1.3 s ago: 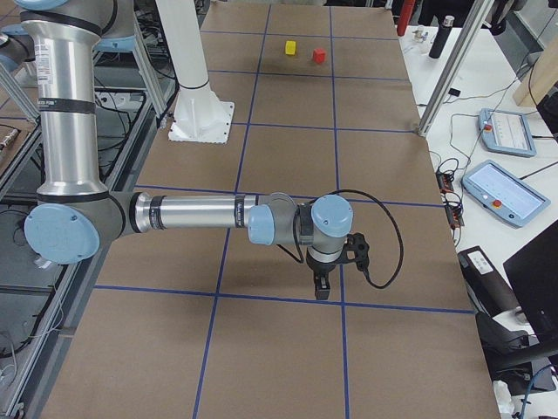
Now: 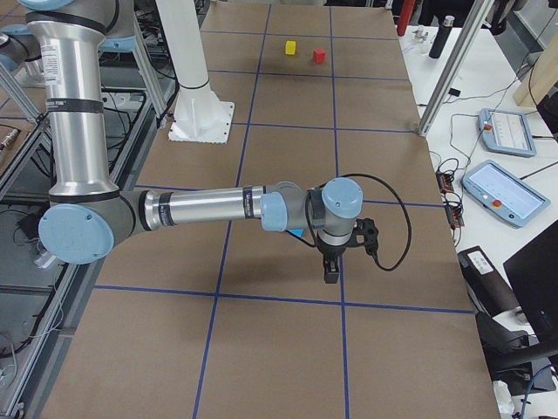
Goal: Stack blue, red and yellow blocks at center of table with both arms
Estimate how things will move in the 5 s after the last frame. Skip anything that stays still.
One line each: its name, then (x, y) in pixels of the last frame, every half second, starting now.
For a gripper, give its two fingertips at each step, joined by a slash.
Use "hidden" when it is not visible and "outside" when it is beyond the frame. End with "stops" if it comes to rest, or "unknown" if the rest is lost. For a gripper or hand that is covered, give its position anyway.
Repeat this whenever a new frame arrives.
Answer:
blue block: (296, 227) (296, 227) (296, 227) (296, 227) (296, 227) (296, 227) (296, 227) (296, 225) (299, 220) (308, 200) (326, 161)
robot's right gripper: (325, 248)/(327, 277) (325, 197)/(324, 218) (312, 192)/(310, 211) (301, 206)/(299, 226) (299, 212)/(298, 233) (299, 215)/(297, 235) (297, 218)/(295, 237) (295, 219)/(293, 237) (295, 220)/(294, 231) (309, 197)/(307, 208) (328, 155)/(328, 166)

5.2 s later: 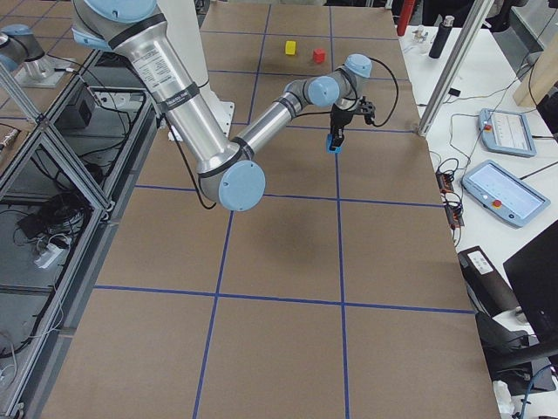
blue block: (334, 144) (328, 133) (322, 123) (318, 116) (316, 120) (314, 123) stops
robot's left gripper: outside outside outside outside outside outside outside outside/(319, 6) (310, 22)/(313, 31) (310, 35)/(314, 45) (316, 42)/(320, 52)
robot's right gripper: (330, 141)/(331, 151) (323, 116)/(325, 124) (314, 114)/(316, 121) (316, 111)/(316, 118) (315, 113)/(314, 120) (312, 117)/(311, 125) (316, 111)/(315, 124) (328, 113)/(328, 128) (340, 138)/(345, 153) (342, 155)/(349, 171) (342, 156)/(349, 172)

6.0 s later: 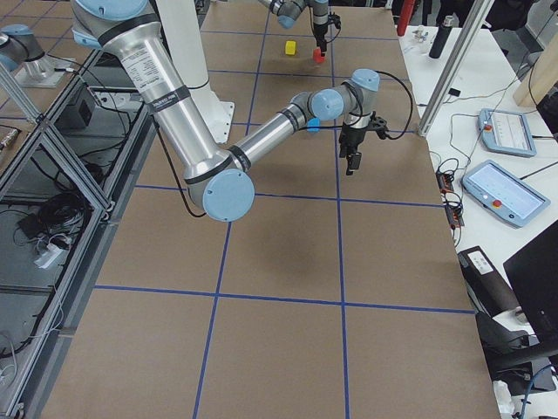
red block: (319, 56) (319, 56) (319, 56) (319, 54) (318, 53) (318, 56) (321, 82) (321, 103) (316, 110) stops
robot's left gripper: (317, 45)/(321, 55) (315, 47)/(319, 56) (314, 48)/(318, 58) (315, 51)/(317, 56) (314, 41)/(316, 48) (314, 50)/(315, 58) (320, 78)/(322, 86) (317, 99)/(318, 106) (312, 108)/(312, 115) stops
robot's right gripper: (342, 158)/(348, 174) (341, 159)/(348, 175) (341, 159)/(348, 175) (341, 158)/(348, 174) (342, 157)/(349, 174) (342, 157)/(348, 174) (342, 163)/(349, 181) (344, 172)/(350, 192) stops

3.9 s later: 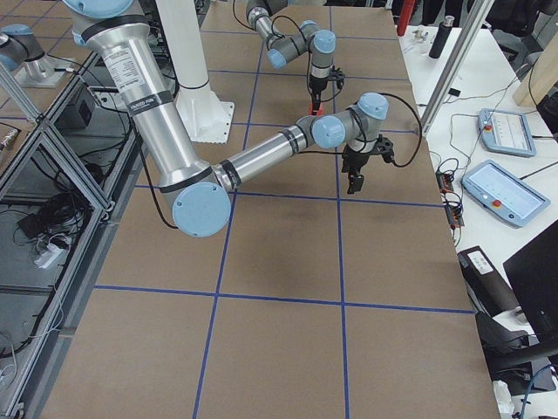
robot's left gripper: (312, 106)/(313, 114) (312, 109)/(312, 117) (312, 109)/(312, 117) (312, 109)/(312, 117) (314, 103)/(314, 115) (319, 67)/(318, 78) (311, 31)/(307, 41) (301, 24)/(297, 33) (299, 27)/(296, 36) (299, 28)/(297, 37) (297, 32)/(295, 41)

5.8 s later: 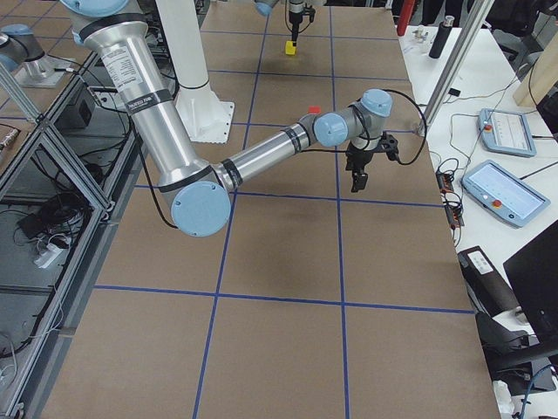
yellow block: (290, 48) (290, 48) (293, 48) (299, 48) (305, 47) (311, 65) (316, 90) (317, 97) (317, 101) stops
robot's left gripper: (294, 36)/(292, 45) (290, 40)/(288, 49) (288, 43)/(286, 51) (287, 44)/(286, 49) (300, 41)/(299, 48) (310, 61)/(310, 68) (315, 89)/(316, 96) (314, 96)/(314, 104) stops

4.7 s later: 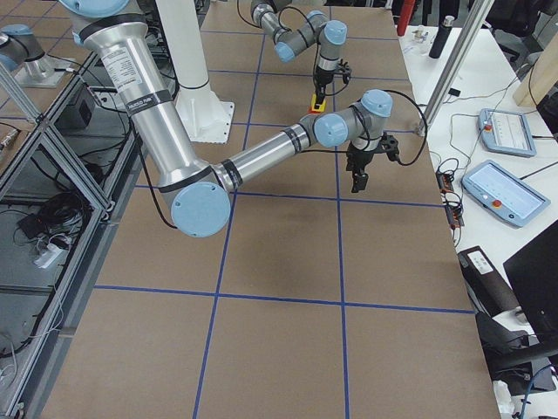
robot's left gripper: (315, 100)/(315, 108) (315, 99)/(316, 108) (315, 95)/(317, 107) (316, 68)/(317, 79) (314, 22)/(312, 32) outside outside outside outside stops
robot's right gripper: (349, 171)/(354, 191) (349, 171)/(354, 191) (349, 171)/(354, 191) (350, 171)/(355, 192) (352, 177)/(358, 197) (358, 202)/(364, 225) (336, 239)/(340, 268) (326, 253)/(329, 283) (327, 257)/(328, 289) (321, 262)/(319, 295) (309, 272)/(307, 305)

